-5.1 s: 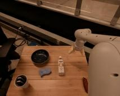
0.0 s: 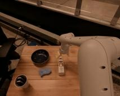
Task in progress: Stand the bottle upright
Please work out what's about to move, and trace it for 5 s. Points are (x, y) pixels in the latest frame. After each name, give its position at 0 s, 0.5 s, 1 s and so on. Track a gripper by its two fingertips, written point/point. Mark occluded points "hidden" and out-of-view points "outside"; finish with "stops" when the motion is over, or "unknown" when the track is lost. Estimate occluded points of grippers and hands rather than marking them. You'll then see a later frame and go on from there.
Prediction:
small clear bottle with white label: (61, 66) (61, 66) (61, 66) (61, 66) (61, 65) (61, 64) (61, 63) (61, 62) (61, 61) (61, 61) (61, 60)
robot's right gripper: (57, 59)/(67, 56) (56, 59)/(67, 56) (56, 59)/(67, 56) (55, 59)/(65, 56) (56, 60)/(66, 56) (57, 60)/(67, 58) (56, 62)/(66, 60) (58, 62)/(64, 60) (60, 60)/(62, 60) (60, 58)/(62, 58) (59, 54)/(60, 54)

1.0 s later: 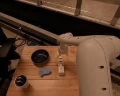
small clear bottle with white label: (61, 66) (61, 66) (61, 65) (61, 64) (61, 63) (61, 62) (61, 61) (61, 61) (61, 60) (61, 59) (61, 57)
robot's right gripper: (56, 59)/(67, 56) (55, 59)/(65, 56) (56, 60)/(66, 56) (57, 60)/(67, 58) (56, 62)/(66, 60) (58, 62)/(64, 60) (60, 60)/(62, 60) (60, 58)/(62, 58) (59, 54)/(60, 54) (56, 53)/(58, 52) (55, 51)/(56, 51)

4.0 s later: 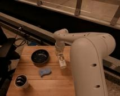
small clear bottle with white label: (61, 60) (61, 59) (61, 57) (61, 56) (61, 55) (61, 54) (60, 53) (60, 51) (60, 50) (60, 49) (60, 48)
robot's right gripper: (59, 54)/(60, 54) (56, 53)/(58, 52) (55, 51)/(56, 51) (54, 50)/(55, 49) (53, 48)/(54, 48) (53, 47)/(53, 47) (53, 46)/(53, 46) (53, 46)/(54, 45) (54, 45)/(54, 45) (53, 45)/(54, 44) (53, 44)/(53, 44)

